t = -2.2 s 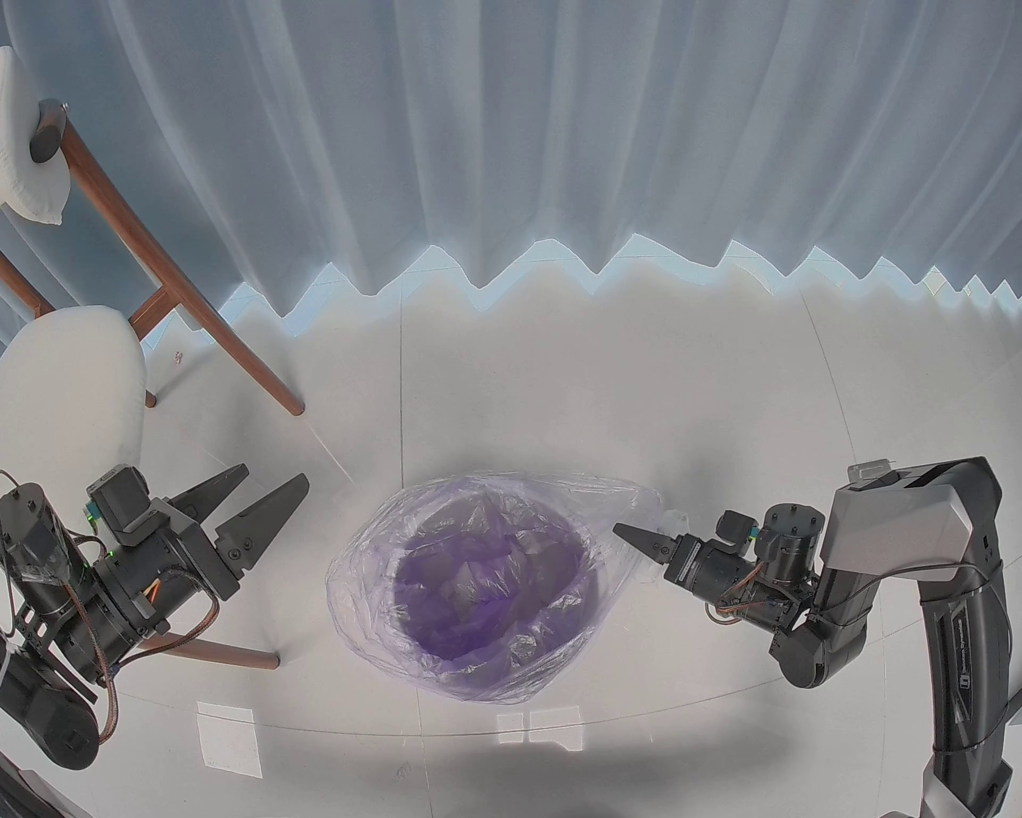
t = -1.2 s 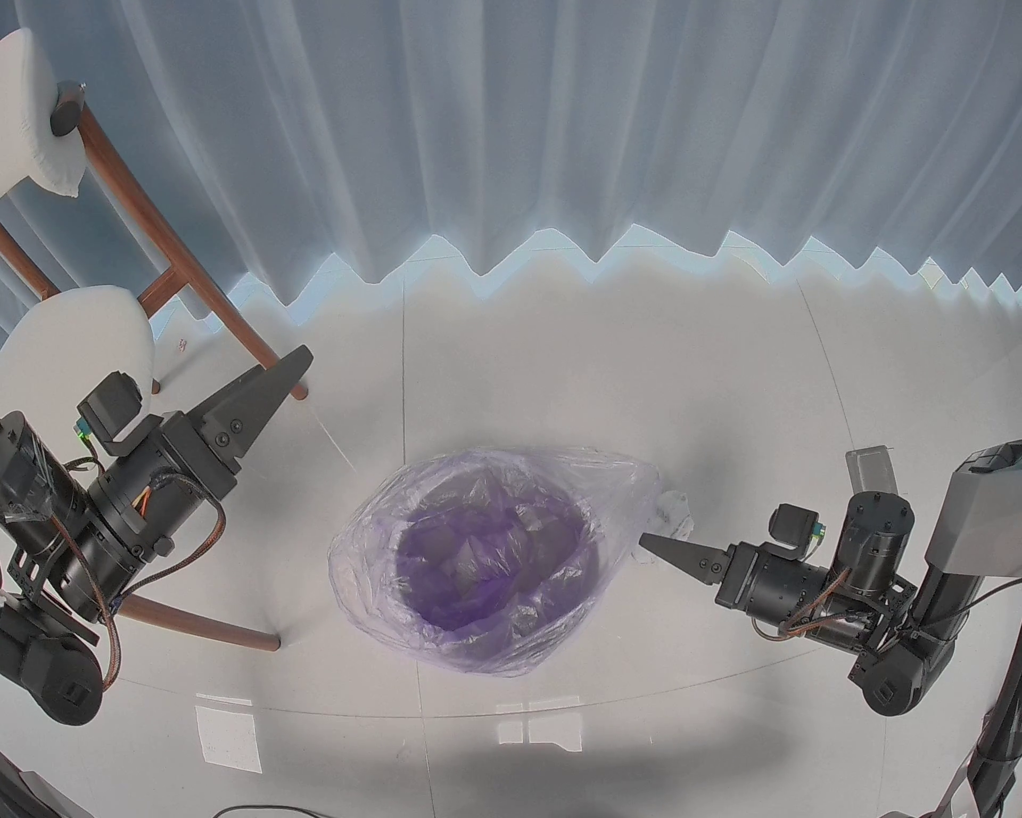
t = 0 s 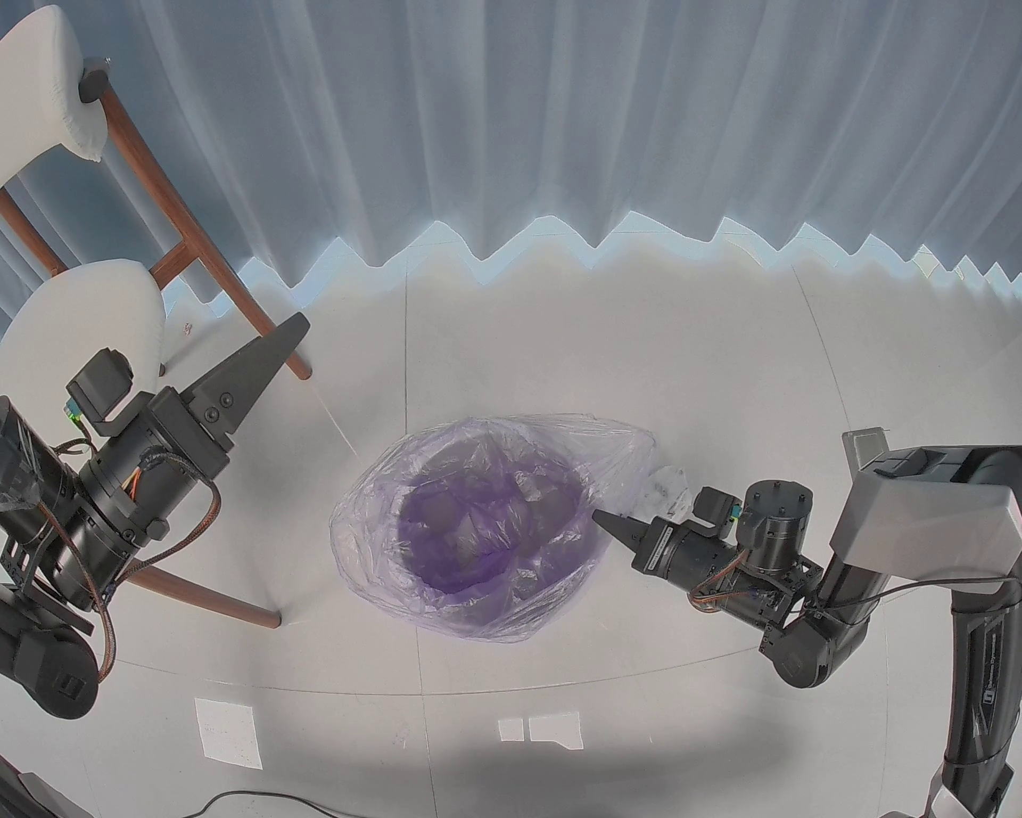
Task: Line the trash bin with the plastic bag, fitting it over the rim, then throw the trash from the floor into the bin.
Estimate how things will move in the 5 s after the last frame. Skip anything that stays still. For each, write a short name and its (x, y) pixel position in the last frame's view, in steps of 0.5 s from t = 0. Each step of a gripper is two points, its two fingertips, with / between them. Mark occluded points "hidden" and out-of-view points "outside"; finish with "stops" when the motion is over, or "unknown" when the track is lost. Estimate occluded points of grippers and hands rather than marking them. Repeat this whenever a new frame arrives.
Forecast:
robot's left gripper: (260, 341)/(298, 323) (260, 344)/(298, 326) (262, 353)/(304, 339) (271, 371)/(319, 364) (274, 378)/(322, 373) (325, 510)/(383, 507) (362, 639)/(427, 631) (399, 651)/(460, 633) (409, 647)/(465, 624) (408, 643)/(455, 623) (422, 646)/(425, 645)
robot's right gripper: (600, 517)/(620, 524) (632, 558)/(635, 558) (632, 568)/(635, 569) (635, 562)/(637, 563) (618, 566)/(659, 585) (679, 557)/(712, 589) (866, 476)/(873, 532) (909, 447)/(909, 508) stops

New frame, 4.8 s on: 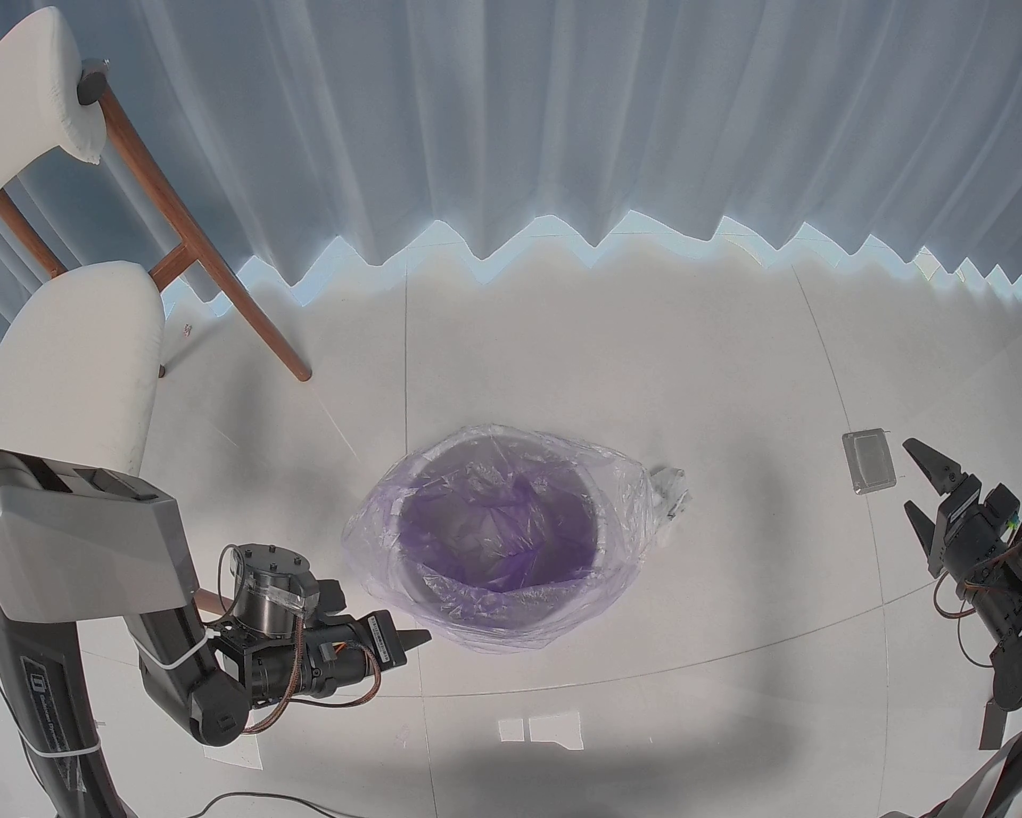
robot's left gripper: (426, 637)/(428, 636) (424, 632)/(427, 631) (404, 623)/(456, 598) (425, 620)/(435, 616) (422, 643)/(425, 642) (414, 654)/(417, 653) (406, 628)/(409, 627) (381, 644)/(442, 632) (363, 652)/(433, 651) (330, 499)/(403, 501) (338, 398)/(269, 290)
robot's right gripper: (909, 449)/(909, 510) (906, 451)/(907, 513) (905, 454)/(906, 515) (904, 454)/(905, 515) (903, 455)/(905, 516) (902, 458)/(903, 519) (901, 460)/(902, 520) (899, 463)/(901, 523) (895, 467)/(898, 528) (881, 471)/(880, 535) (853, 453)/(849, 517)

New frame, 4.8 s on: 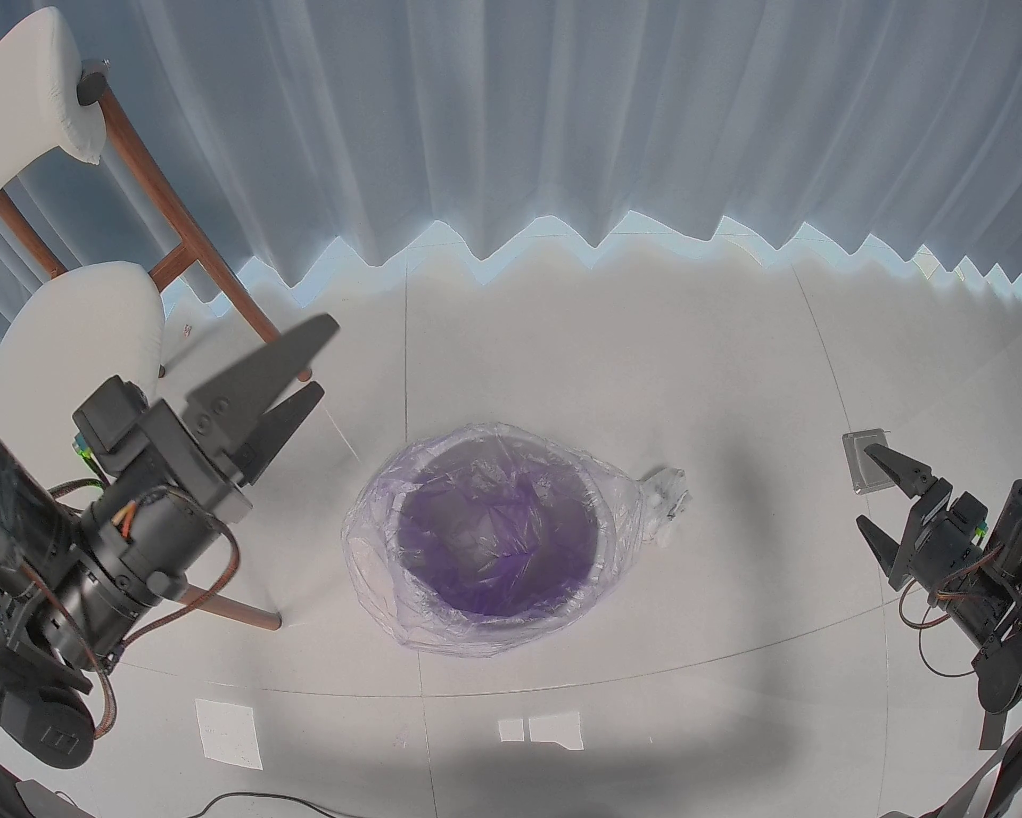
purple plastic bag: (492, 538) (492, 538) (492, 538) (492, 538) (492, 538) (485, 541) (497, 556) (554, 617) (573, 657) (562, 668) (559, 669)
white round trash bin: (497, 532) (497, 532) (497, 532) (497, 532) (497, 532) (495, 530) (516, 543) (581, 596) (596, 639) (581, 666) (578, 669)
robot's left gripper: (315, 387)/(324, 324) (336, 464)/(184, 328) (321, 430)/(216, 372) (279, 405)/(265, 417) (274, 424)/(279, 436) (275, 431)/(286, 454) (275, 429)/(286, 450) (246, 388)/(251, 341) (311, 507)/(323, 465) (371, 587)/(387, 543) (408, 614)/(415, 568)
robot's right gripper: (869, 455)/(861, 524) (805, 471)/(810, 516) (698, 500)/(731, 533) (588, 506)/(663, 513) (561, 534)/(637, 530) (573, 521)/(582, 522) (596, 524)/(605, 525) (662, 537)/(668, 535) (673, 562)/(678, 558) (657, 580)/(662, 575) (654, 581)/(659, 575)

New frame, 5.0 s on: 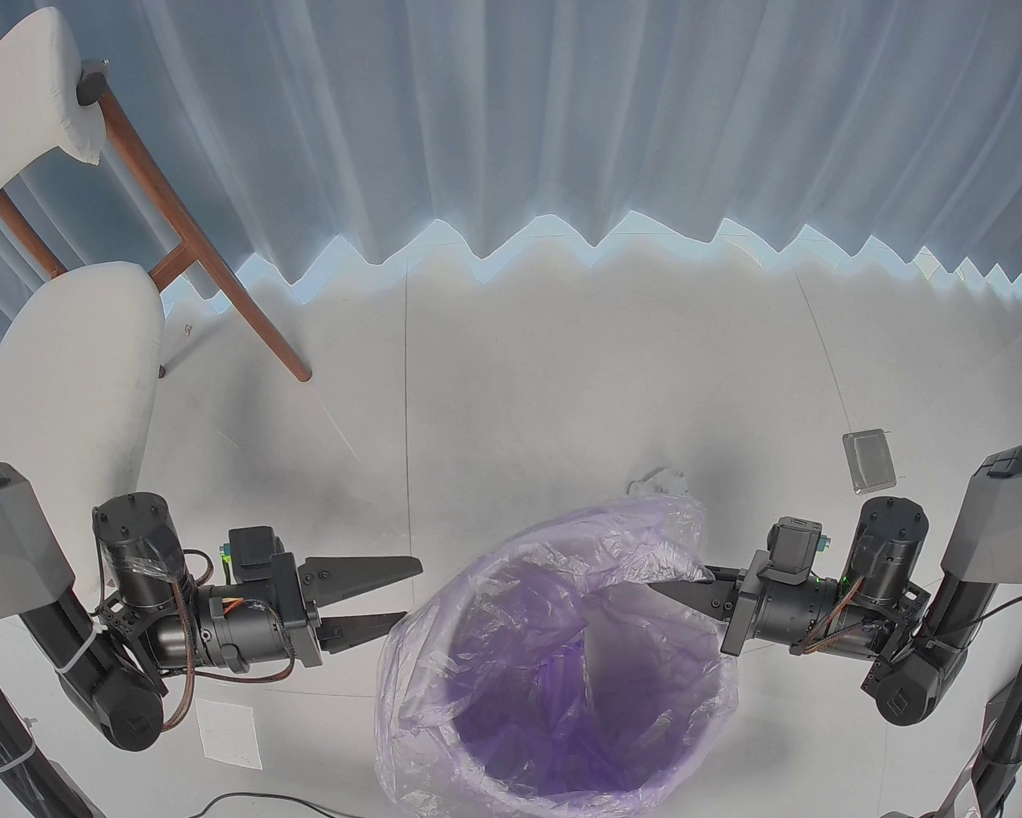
purple plastic bag: (559, 669) (557, 669) (559, 658) (554, 635) (551, 612) (545, 600) (533, 611) (525, 627) (516, 644) (499, 635) (480, 621)
white round trash bin: (578, 669) (578, 668) (580, 657) (577, 628) (574, 599) (561, 586) (542, 598) (532, 616) (523, 634) (507, 626) (491, 613)
robot's left gripper: (408, 614)/(415, 568) (429, 621)/(429, 619) (411, 600)/(412, 598) (403, 598)/(405, 590) (333, 530)/(334, 480) (350, 513)/(367, 509) (353, 506)/(419, 505) (362, 458)/(446, 534) (401, 498)/(479, 569) (440, 533)/(450, 542) (430, 530)/(440, 539)
robot's right gripper: (654, 581)/(659, 575) (653, 577)/(658, 571) (659, 561)/(663, 557) (664, 547)/(667, 543) (676, 511)/(682, 509) (666, 522)/(673, 521) (647, 535)/(655, 534) (637, 560)/(646, 558) (627, 572)/(637, 570) (626, 571)/(638, 568) (623, 595)/(688, 573)

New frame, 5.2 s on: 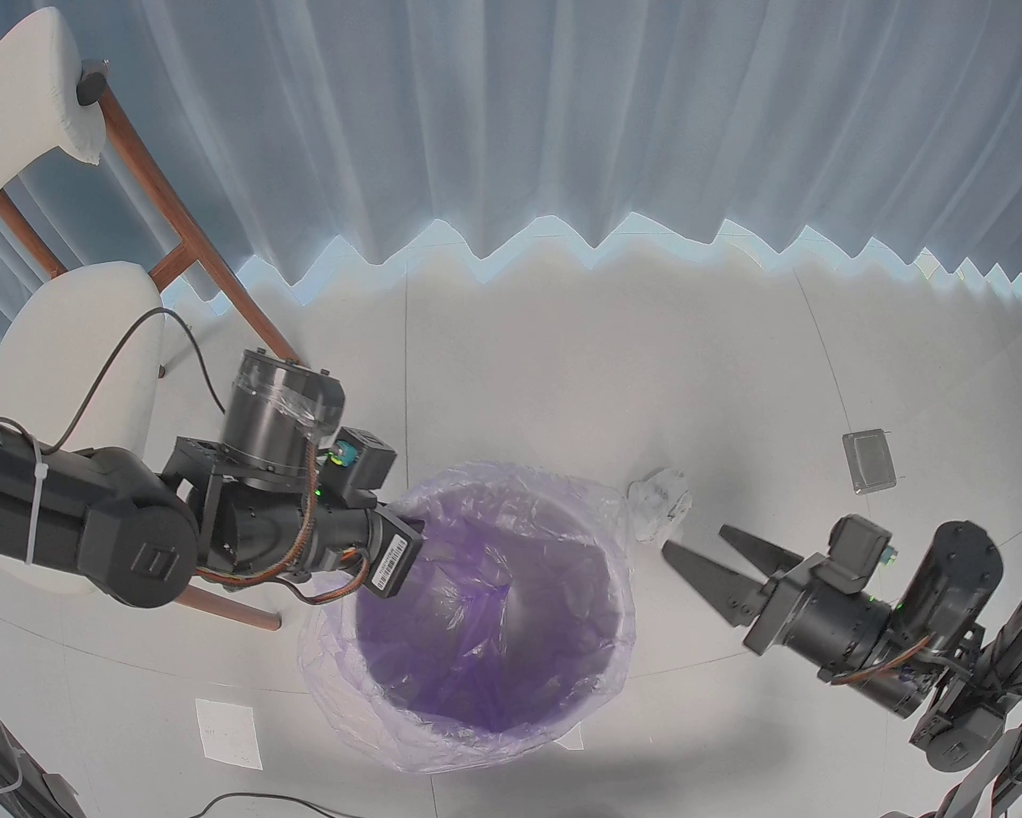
purple plastic bag: (473, 615) (492, 566) (479, 554) (469, 578) (476, 589) (479, 588) (478, 573) (477, 559) (474, 495) (511, 471) (524, 494)
white round trash bin: (484, 607) (498, 550) (482, 537) (472, 563) (477, 574) (477, 573) (475, 557) (472, 540) (474, 476) (517, 451) (527, 478)
robot's left gripper: (409, 518)/(420, 525) (401, 482)/(408, 480) (345, 484)/(350, 481) (351, 499)/(355, 496) (358, 509)/(363, 506) (359, 510)/(364, 507) (354, 496)/(358, 492) (353, 492)/(357, 488) (357, 429)/(364, 424) (421, 416)/(430, 414) (437, 457)/(445, 455)
robot's right gripper: (671, 553)/(726, 538) (748, 527)/(779, 530) (726, 559)/(751, 562) (683, 579)/(696, 579) (655, 566)/(666, 563) (661, 582)/(662, 582) (678, 591)/(679, 591) (703, 581)/(717, 582) (836, 580)/(820, 587) (879, 548)/(853, 562) (884, 548)/(857, 562)

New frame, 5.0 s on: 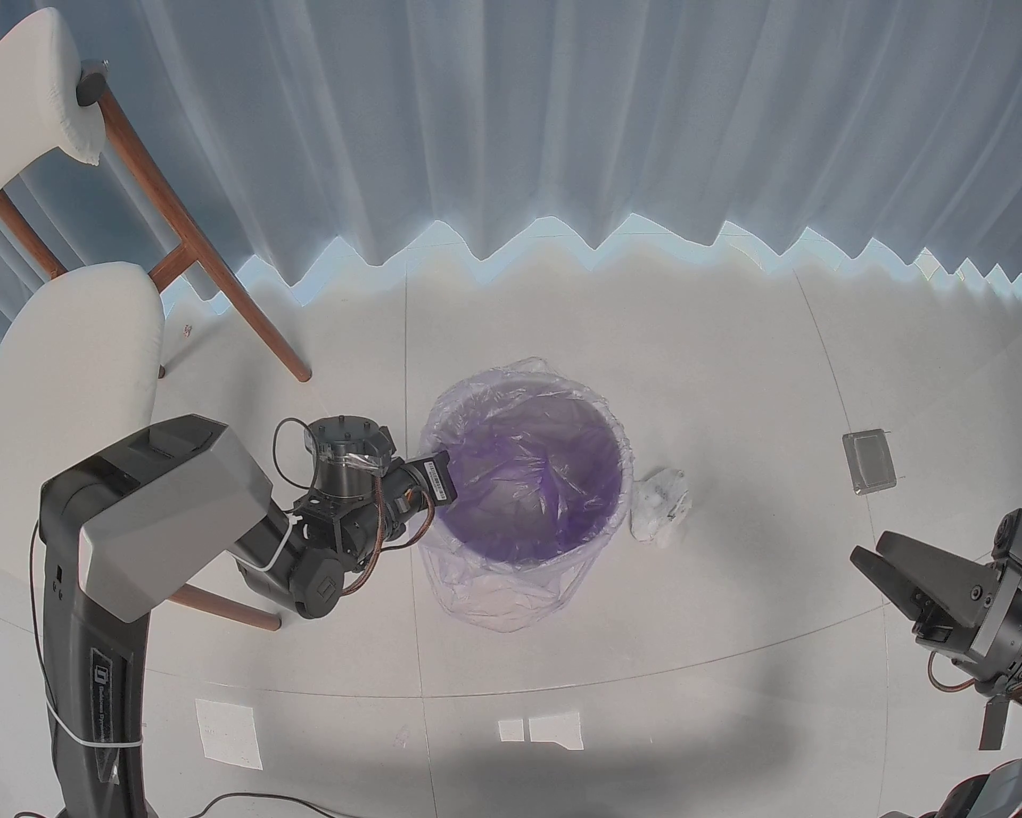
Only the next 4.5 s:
purple plastic bag: (524, 494) (525, 494) (525, 495) (521, 495) (501, 503) (458, 523) (449, 549) (449, 575) (449, 591) (449, 591)
white round trash bin: (527, 478) (529, 479) (532, 481) (528, 481) (507, 490) (460, 513) (450, 542) (450, 572) (450, 590) (450, 590)
crumpled white paper: (659, 503) (659, 503) (659, 503) (656, 503) (641, 511) (607, 530) (600, 553) (600, 578) (600, 592) (600, 592)
robot's left gripper: (437, 457)/(445, 455) (420, 476)/(456, 468) (375, 450)/(442, 438) (287, 298)/(337, 265) (195, 254)/(211, 210) (141, 303)/(152, 252) (134, 279)/(140, 226) (141, 281)/(149, 227) (149, 287)/(157, 235) (154, 290)/(162, 239)
robot's right gripper: (884, 548)/(857, 562) (883, 549)/(856, 562) (875, 548)/(850, 564) (767, 464)/(794, 502) (681, 483)/(740, 498) (649, 537)/(709, 542) (623, 555)/(681, 555) (601, 559)/(659, 559) (588, 566)/(647, 567) (618, 565)/(624, 566)

